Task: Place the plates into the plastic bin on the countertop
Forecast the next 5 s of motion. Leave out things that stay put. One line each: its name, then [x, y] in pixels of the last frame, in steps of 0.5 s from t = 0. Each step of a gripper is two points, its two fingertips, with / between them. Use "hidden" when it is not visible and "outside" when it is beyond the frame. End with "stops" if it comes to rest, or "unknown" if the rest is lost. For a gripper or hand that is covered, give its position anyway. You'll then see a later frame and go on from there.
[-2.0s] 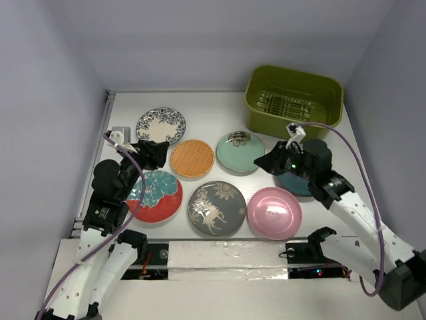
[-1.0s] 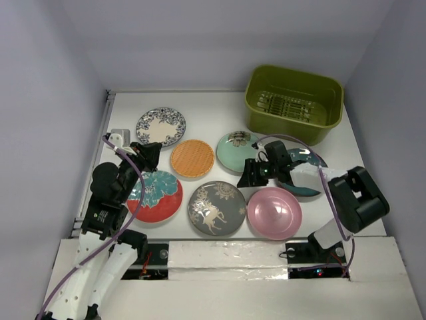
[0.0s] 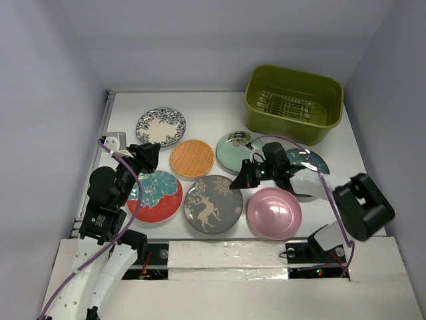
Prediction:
gray reindeer plate: [213, 204] [237, 124] [272, 107] [293, 103] [292, 112] stops
orange woven plate: [192, 158] [192, 158] [192, 158] [192, 158] [192, 158] [192, 158] [192, 158] [192, 158] [198, 151] [278, 81] [279, 92]
robot's right gripper: [229, 187]/[229, 187] [269, 108]/[269, 108] [314, 86]/[314, 86] [312, 108]/[312, 108] [308, 104]/[320, 116] [295, 82]/[295, 82] [215, 161]/[228, 167] [203, 163]/[210, 169] [210, 160]/[210, 160] [293, 94]/[293, 94] [304, 109]/[304, 109]

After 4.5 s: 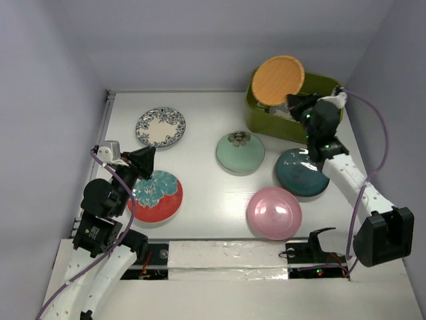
orange woven plate: [278, 81] [279, 91] [280, 102] [281, 111] stops
pink plate: [274, 213] [274, 213] [274, 213] [274, 213] [274, 213] [272, 218] [260, 163] [253, 141] [259, 137] [275, 123] [291, 108]
robot's left gripper: [150, 146]/[155, 146] [156, 146]/[161, 146] [197, 164]/[202, 166] [218, 189]/[232, 193] [237, 198]/[250, 204] [251, 201]/[253, 202] [223, 151]/[225, 151] [225, 137]/[227, 137] [217, 133]/[230, 133] [205, 141]/[218, 140] [206, 155]/[221, 153]
robot's right gripper: [288, 96]/[288, 96] [304, 108]/[304, 108] [298, 109]/[300, 111] [302, 103]/[314, 114] [297, 121]/[297, 121] [279, 147]/[285, 150] [289, 140]/[301, 145] [278, 141]/[284, 143] [280, 136]/[280, 136] [312, 89]/[312, 89] [316, 110]/[316, 110]

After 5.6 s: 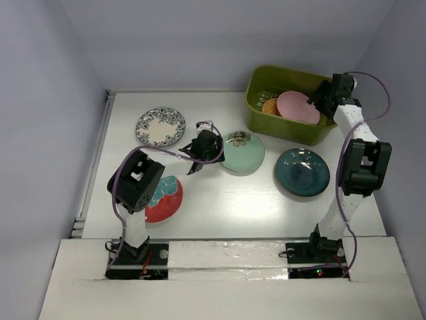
pink plate: [299, 109] [301, 109] [301, 109] [301, 109] [301, 109] [301, 109] [301, 109] [303, 109] [307, 111] stops
mint green flower plate: [240, 151] [242, 151] [228, 156] [229, 156] [231, 152] [248, 123] [296, 76] [292, 100] [292, 108] stops
robot's left gripper: [209, 155]/[222, 154] [219, 152]/[223, 151] [207, 151]/[209, 151] [206, 149]/[208, 149] [206, 146]/[208, 146] [181, 141]/[194, 139] [153, 152]/[170, 151] [149, 156]/[167, 155] [148, 156]/[166, 156] [156, 156]/[160, 156] [161, 157]/[164, 157]
robot's right gripper: [312, 102]/[325, 112] [311, 96]/[318, 103] [261, 144]/[272, 149] [251, 151]/[263, 155] [247, 156]/[247, 156] [263, 116]/[264, 116] [310, 89]/[310, 89] [305, 108]/[305, 108] [306, 100]/[319, 112] [319, 88]/[326, 94] [203, 155]/[213, 155]

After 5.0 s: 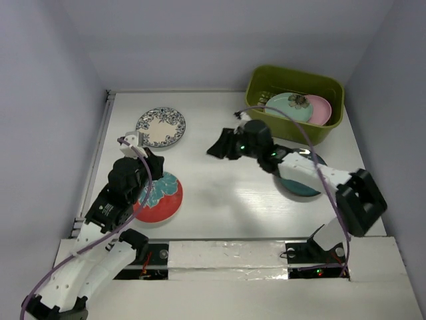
red and teal plate: [154, 197] [154, 197] [155, 197] [198, 131] [294, 87] [293, 104] [291, 107] [287, 107] stops
robot's left gripper: [161, 157]/[163, 157] [161, 157]/[169, 157] [152, 154]/[161, 152] [145, 152]/[154, 149] [144, 152]/[153, 149] [144, 152]/[155, 149] [152, 153]/[164, 150] [164, 146]/[166, 145] [144, 145]/[153, 135] [148, 151]/[153, 140] [150, 143]/[153, 136]
robot's right gripper: [209, 149]/[217, 150] [179, 189]/[186, 190] [175, 194]/[175, 194] [220, 134]/[220, 135] [308, 96]/[308, 96] [308, 110]/[308, 110] [311, 99]/[324, 114] [324, 100]/[324, 100] [279, 112]/[281, 114] [268, 127]/[271, 128] [265, 128]/[268, 129]

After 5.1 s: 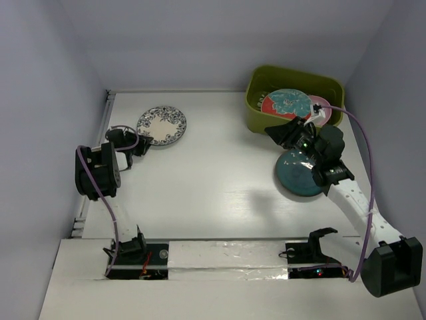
white plate with blue floral rim: [162, 125] [165, 132] [180, 114] [212, 135] [223, 144] [248, 115] [298, 89] [296, 103] [287, 104] stops
robot's left gripper: [151, 142]/[152, 138] [154, 145]/[154, 144] [166, 132]/[166, 130] [191, 146]/[192, 145] [199, 154]/[202, 151] [197, 148]/[207, 147] [226, 172]/[237, 173] [246, 175]/[257, 177] [258, 173]/[269, 176] [269, 170]/[282, 173] [279, 169]/[285, 169]
robot's right gripper: [265, 128]/[268, 129] [261, 132]/[267, 133] [257, 138]/[269, 139] [238, 145]/[250, 146] [239, 141]/[240, 142] [269, 112]/[270, 113] [311, 93]/[312, 95] [311, 106]/[313, 109] [318, 97]/[330, 112] [327, 108]/[334, 117] [315, 124]/[321, 131]

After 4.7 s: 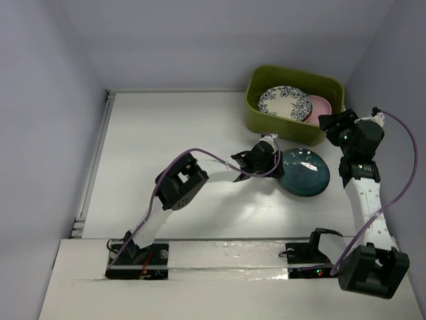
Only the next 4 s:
dark teal plate: [303, 172] [304, 173] [266, 171] [250, 164] [245, 160] [259, 119] [284, 102] [297, 102] [285, 102]
robot's left gripper: [272, 171]/[283, 172] [282, 168]/[284, 168] [245, 175]/[247, 174] [226, 156]/[227, 155] [221, 157]/[223, 155] [175, 138]/[188, 140] [159, 153]/[177, 154] stops
robot's right gripper: [321, 115]/[328, 124] [312, 129]/[319, 135] [307, 141]/[310, 143] [270, 155]/[284, 160] [262, 157]/[263, 157] [272, 117]/[272, 118] [313, 92]/[313, 93] [311, 100]/[316, 107] [320, 92]/[332, 108]

